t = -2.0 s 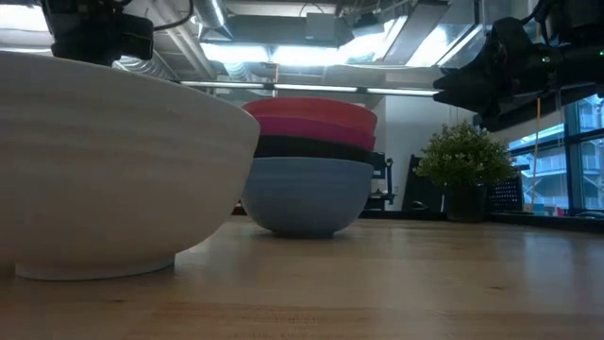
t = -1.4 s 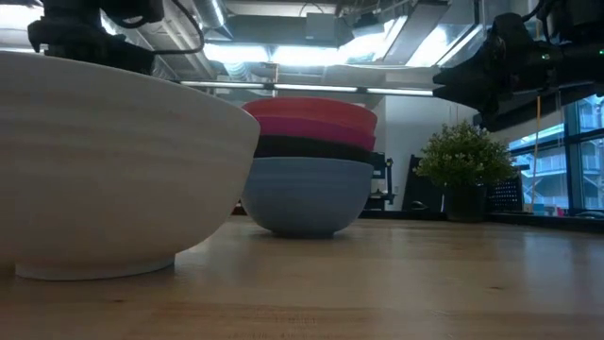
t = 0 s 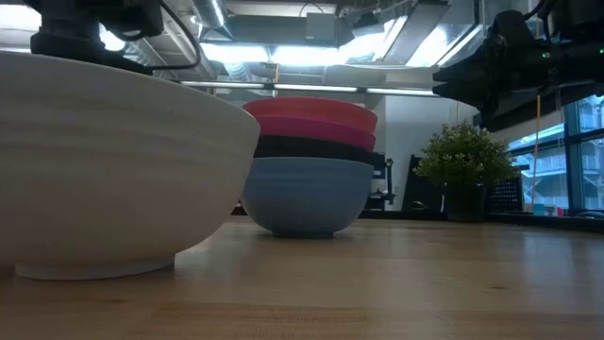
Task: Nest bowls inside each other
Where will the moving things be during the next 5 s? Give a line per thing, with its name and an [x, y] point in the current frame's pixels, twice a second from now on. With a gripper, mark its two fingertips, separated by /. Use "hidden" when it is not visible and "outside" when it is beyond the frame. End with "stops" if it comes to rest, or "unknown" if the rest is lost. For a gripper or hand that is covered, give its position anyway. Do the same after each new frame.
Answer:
black bowl: hidden hidden hidden hidden hidden [176, 93] [192, 65] [218, 20] [253, 12] [281, 20] [293, 36]
robot's left gripper: [79, 163]/[78, 156] [80, 163]/[79, 157] [84, 172]/[84, 167] [83, 176]/[83, 176] [106, 170]/[106, 170] [157, 136]/[157, 136] [195, 86]/[195, 85] [217, 28]/[217, 28] [249, 31]/[249, 31] [271, 40]/[271, 40] [284, 64]/[284, 64]

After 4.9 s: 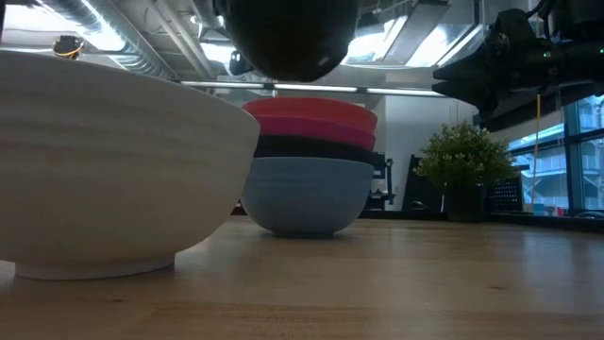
black bowl: [291, 31] [303, 53] [308, 59] [311, 79] [315, 100] [315, 114] stops
robot's left gripper: [282, 58]/[282, 58] [289, 85]/[289, 85] [290, 93]/[290, 93] [282, 120]/[282, 120] [283, 125]/[284, 123] [306, 91]/[310, 85] [292, 28]/[295, 24] outside [226, 2]/outside [200, 35]/[201, 32] [155, 39]/[155, 38]

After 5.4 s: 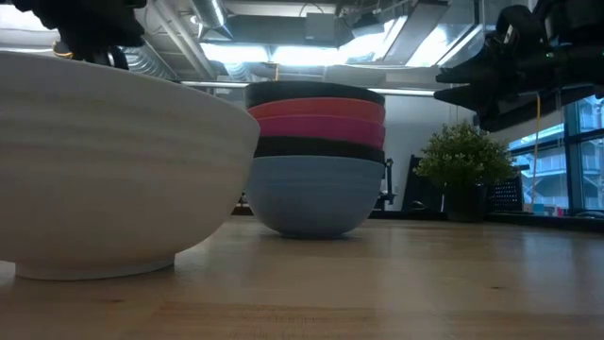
robot's left gripper: [138, 37]/[136, 30] [132, 98]/[130, 76] [148, 104]/[143, 80] [136, 113]/[130, 93] [128, 154]/[121, 141] [150, 129]/[143, 115] [166, 143]/[162, 134] [133, 154]/[126, 144] [119, 154]/[112, 145] [106, 152]/[106, 151] [128, 160]/[128, 160]

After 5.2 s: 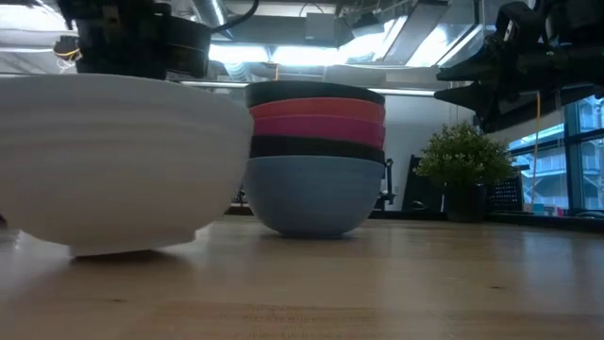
white bowl: [115, 161] [158, 94] [200, 27] [234, 13] [262, 34] [290, 56] [307, 76] [306, 87] stops
robot's left gripper: [149, 157]/[149, 157] [167, 104]/[167, 104] [183, 34]/[183, 34] [226, 31]/[226, 31] [263, 38]/[263, 38] [285, 65]/[285, 65] [291, 80]/[291, 80] [290, 105]/[290, 104] [295, 109]/[297, 106] [312, 81]/[315, 74] [298, 20]/[301, 15]
robot's right gripper: [436, 78]/[433, 94] [436, 79]/[433, 94] [436, 83]/[434, 98] [437, 85]/[434, 100] [437, 86]/[434, 101] [437, 87]/[434, 101] [437, 87]/[434, 101] [437, 88]/[435, 102] [438, 90]/[435, 104] stops

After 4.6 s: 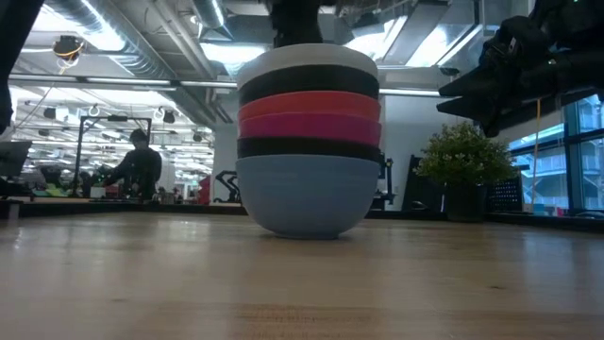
robot's left gripper: [319, 66]/[322, 59] [287, 2]/outside outside [192, 28]/[194, 21] [174, 87]/[177, 83] [158, 117]/[162, 113] [153, 139]/[157, 136] [152, 144]/[156, 141] stops
robot's right gripper: [439, 94]/[436, 107] [439, 94]/[436, 107] [437, 89]/[435, 101] [448, 87]/[448, 97] [469, 89]/[469, 98] [469, 103]/[471, 111] [471, 115]/[474, 122] [471, 116]/[475, 123] [467, 96]/[471, 103] [458, 104]/[461, 111] [458, 104]/[461, 111]

